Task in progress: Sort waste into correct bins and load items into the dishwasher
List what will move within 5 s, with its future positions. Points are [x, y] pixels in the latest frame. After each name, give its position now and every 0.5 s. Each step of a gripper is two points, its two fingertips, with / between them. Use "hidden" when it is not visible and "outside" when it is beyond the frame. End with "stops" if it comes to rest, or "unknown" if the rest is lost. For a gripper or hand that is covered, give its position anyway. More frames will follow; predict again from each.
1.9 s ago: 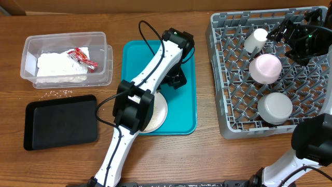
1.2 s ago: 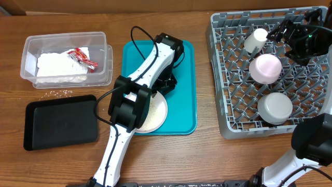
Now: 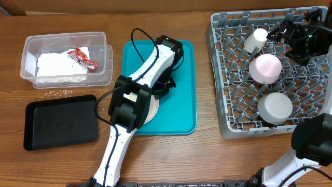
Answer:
pale pink plate: [137, 103] [138, 96] [129, 91] [113, 87] [97, 84] [81, 85] [70, 89] [63, 95] [62, 101] stops
white rice: [137, 105] [138, 99] [129, 95] [113, 91] [98, 88] [85, 91] [75, 98] [68, 107] [67, 114] [66, 116] [68, 120]
robot's left gripper: [157, 99]/[157, 99] [158, 93]/[158, 93] [155, 86]/[155, 86] [138, 72]/[138, 72] [117, 66]/[117, 66] [95, 67]/[96, 67] [82, 68]/[82, 68] [79, 75]/[79, 75] [72, 78]/[72, 78] [69, 77]/[69, 77] [66, 82]/[66, 82]

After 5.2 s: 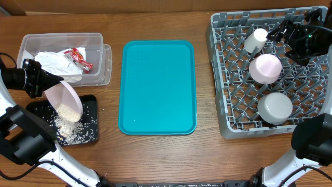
pale pink plate: [64, 101] [65, 95] [76, 105] [76, 98] [73, 96] [66, 100] [67, 103] [70, 105] [73, 107] [101, 95] [133, 78]
robot's left gripper: [64, 79]/[64, 79] [62, 74]/[62, 74] [71, 84]/[70, 84] [68, 77]/[68, 77] [62, 77]/[62, 77] [55, 81]/[55, 81] [62, 83]/[62, 83] [56, 78]/[56, 78] [66, 90]/[66, 90] [105, 81]/[105, 81] [160, 73]/[160, 73]

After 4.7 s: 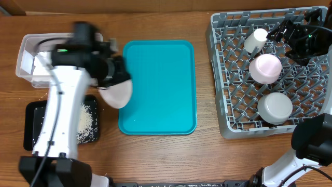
pale pink plate: [115, 89] [145, 70] [152, 76] [154, 87] [154, 96] [150, 93] [152, 92] [153, 94] [152, 94] [152, 93] [153, 90]
robot's left gripper: [132, 76]/[132, 76] [172, 72]/[172, 72] [177, 85]/[178, 85] [173, 85]/[179, 86] [141, 54]/[153, 53] [100, 56]/[126, 46] [68, 67]/[91, 49] [56, 69]/[79, 51] stops
robot's right gripper: [267, 37]/[285, 53] [267, 37]/[285, 53] [267, 37]/[285, 53] [267, 37]/[285, 53] [265, 32]/[282, 49] [201, 47]/[223, 52] [170, 58]/[193, 55] [166, 76]/[182, 74] [167, 86]/[178, 85] [166, 90]/[172, 89] [174, 90]/[174, 90]

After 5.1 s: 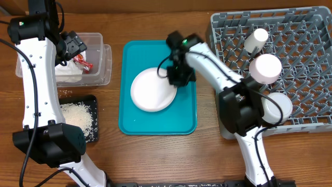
pale pink plate: [154, 89] [199, 42] [239, 24] [253, 17] [251, 19] [246, 25] [240, 31] stops
robot's right gripper: [176, 86]/[176, 86] [225, 44]/[225, 44] [270, 28]/[270, 28] [280, 22]/[280, 22] [277, 25]/[277, 25] [271, 30]/[271, 30] [242, 30]/[254, 32] [232, 15]/[262, 23] [234, 35]/[268, 40] [246, 71]/[282, 74] [246, 71]/[282, 74]

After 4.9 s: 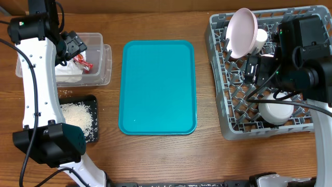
robot's right gripper: [246, 71]/[282, 74] [246, 70]/[282, 74] [253, 67]/[290, 70] [244, 88]/[276, 90] [242, 104]/[270, 105] [239, 105]/[266, 104] [240, 103]/[267, 101] [250, 103]/[278, 105] [247, 104]/[276, 104] stops

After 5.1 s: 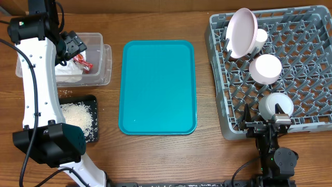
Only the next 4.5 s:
robot's left gripper: [54, 68]/[78, 51] [56, 71]/[81, 55] [69, 69]/[94, 54] [89, 92]/[112, 84] [94, 106]/[117, 101] [109, 103]/[134, 107] [102, 108]/[128, 110] [101, 115]/[127, 116] [99, 113]/[126, 114] [95, 110]/[123, 111]

